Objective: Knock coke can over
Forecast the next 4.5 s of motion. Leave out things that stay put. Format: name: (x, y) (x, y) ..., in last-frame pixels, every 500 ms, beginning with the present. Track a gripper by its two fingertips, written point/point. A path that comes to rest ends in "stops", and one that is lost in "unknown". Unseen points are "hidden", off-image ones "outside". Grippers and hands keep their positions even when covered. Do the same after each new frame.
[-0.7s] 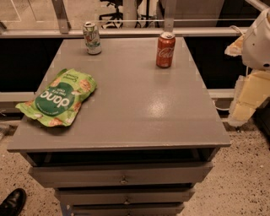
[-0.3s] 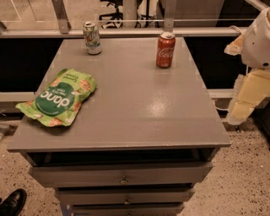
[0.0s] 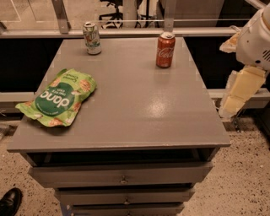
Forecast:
red coke can: (166, 50) (166, 50) (166, 50) (166, 50) (166, 50) (164, 50) (159, 52) (144, 67) (138, 72) (137, 72)
robot gripper: (224, 115)/(221, 48) (197, 90)/(204, 38) (175, 71)/(189, 31) (166, 65)/(180, 33) (160, 61)/(170, 34) (158, 62)/(166, 35) (157, 65)/(161, 38) (163, 72)/(161, 44) (169, 76)/(165, 46) (173, 77)/(169, 46)

